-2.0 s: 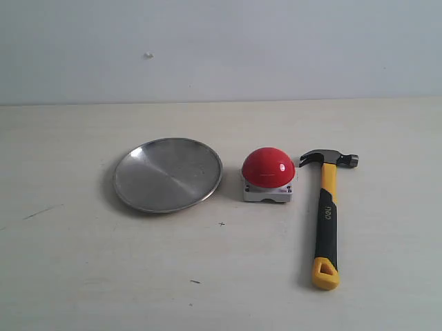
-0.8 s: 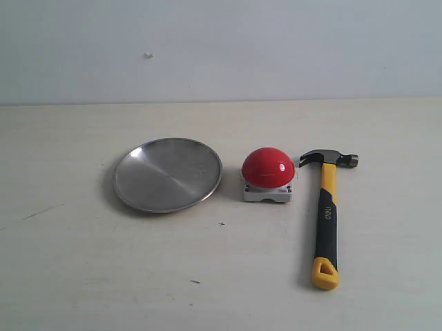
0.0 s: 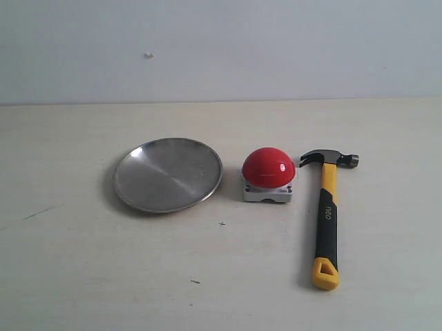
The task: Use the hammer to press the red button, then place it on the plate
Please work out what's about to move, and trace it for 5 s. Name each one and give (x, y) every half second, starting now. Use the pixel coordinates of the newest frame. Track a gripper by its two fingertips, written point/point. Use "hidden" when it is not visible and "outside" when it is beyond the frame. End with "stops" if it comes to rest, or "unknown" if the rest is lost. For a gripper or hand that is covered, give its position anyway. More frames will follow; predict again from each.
robot's right gripper: outside outside (399, 186)/(404, 186) (370, 167)/(397, 170) (368, 153)/(395, 153) (362, 141)/(388, 141) (346, 140)/(375, 143) (314, 156)/(349, 163) (307, 161)/(343, 171) (310, 172)/(346, 181) (309, 173)/(343, 181)

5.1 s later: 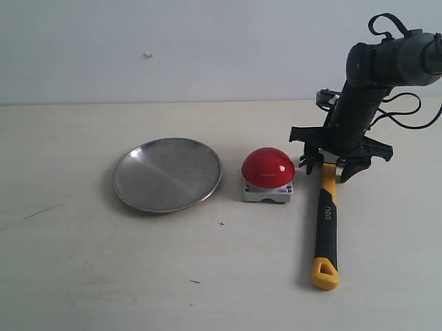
black and yellow claw hammer: (327, 217) (327, 217) (327, 217) (327, 217) (327, 217) (325, 217) (337, 219) (340, 219) (349, 221) (360, 226) (372, 232)
robot's right gripper: (308, 172)/(343, 180) (306, 171)/(340, 180) (310, 172)/(342, 179) (313, 176)/(340, 182) (317, 182)/(340, 187) (311, 180)/(334, 185) (325, 183)/(348, 186) (324, 182)/(348, 185) (324, 181)/(342, 182) (330, 184)/(348, 183) (346, 179)/(362, 184)

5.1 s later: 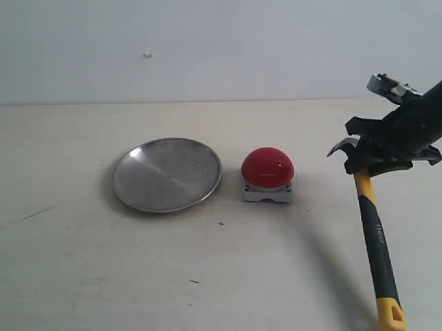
black and yellow claw hammer: (374, 233) (332, 203) (286, 192) (249, 233) (245, 227) (231, 207) (191, 181) (158, 179) (151, 186) stops
robot's left gripper: outside outside outside outside outside outside (4, 164)/(14, 163) (35, 183)/(55, 185) (45, 190)/(64, 192) (48, 187)/(68, 191) (69, 197)/(88, 197)
robot's right gripper: (346, 171)/(362, 176) (317, 117)/(328, 128) (304, 103)/(309, 116) (238, 146)/(245, 155) (237, 132)/(244, 140) (235, 117)/(244, 124) (185, 93)/(200, 99) (142, 102)/(159, 109) stops

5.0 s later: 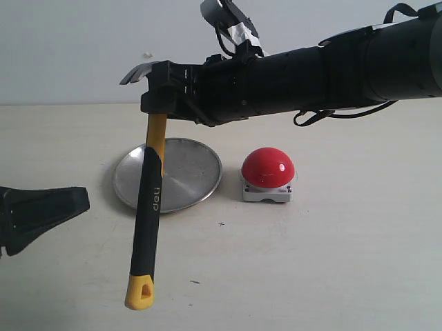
black and yellow claw hammer: (151, 186) (151, 186) (151, 186) (151, 188) (151, 197) stops
robot's left gripper: (69, 197)/(88, 197) (91, 195)/(108, 190) (95, 196)/(111, 190) (95, 196)/(111, 191) (98, 197)/(113, 194) (121, 195)/(140, 196) (121, 201)/(141, 203) (126, 204)/(148, 207) (139, 214)/(162, 218) (152, 227)/(176, 230) (163, 233)/(187, 237)
robot's right gripper: (142, 101)/(160, 107) (142, 101)/(160, 107) (142, 101)/(160, 107) (142, 101)/(160, 107) (143, 114)/(160, 120) stops

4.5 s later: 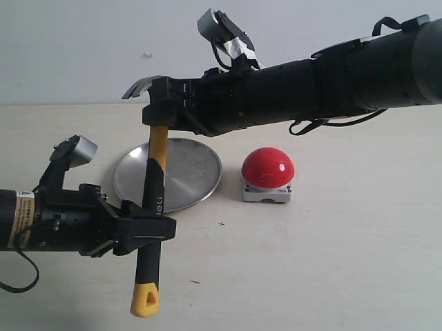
black and yellow claw hammer: (153, 197) (154, 196) (155, 195) (155, 195) (156, 195) (157, 194) (159, 192) (159, 192) (159, 192) (160, 193) (164, 197)
robot's left gripper: (152, 227)/(176, 230) (163, 233)/(187, 237) (165, 227)/(189, 229) (172, 227)/(194, 228) (171, 236)/(193, 239) (180, 238)/(205, 245) (172, 239)/(194, 243) (176, 236)/(190, 237) (176, 235)/(189, 237) (175, 235)/(187, 237) (173, 236)/(185, 239)
robot's right gripper: (143, 114)/(161, 120) (143, 114)/(161, 120) (146, 114)/(163, 120) (146, 114)/(163, 120) (147, 114)/(164, 119) (147, 114)/(164, 119) (150, 113)/(168, 118) (150, 113)/(168, 118) (151, 113)/(168, 118) (144, 106)/(175, 119) (158, 105)/(189, 113)

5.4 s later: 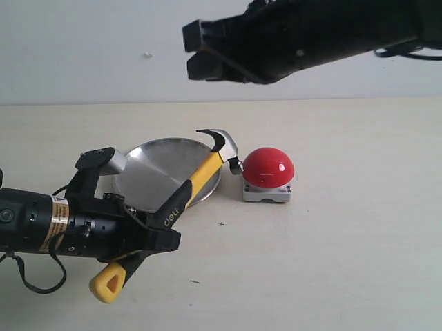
black and yellow claw hammer: (175, 208) (180, 186) (185, 163) (189, 141) (198, 132) (208, 135) (202, 155) (202, 157) (210, 165) (226, 174) (235, 175)
robot's left gripper: (170, 240)/(182, 242) (168, 198)/(180, 202) (170, 183)/(183, 185) (186, 179)/(200, 182) (173, 176)/(187, 180) (192, 160)/(209, 164) (188, 177)/(207, 182) (196, 187)/(215, 190) (184, 189)/(203, 194) (210, 202)/(231, 208) (228, 204)/(248, 210)
robot's right gripper: (189, 66)/(205, 69) (423, 85)/(424, 85) outside outside (428, 263)/(428, 263) (428, 263)/(428, 263) outside outside stops

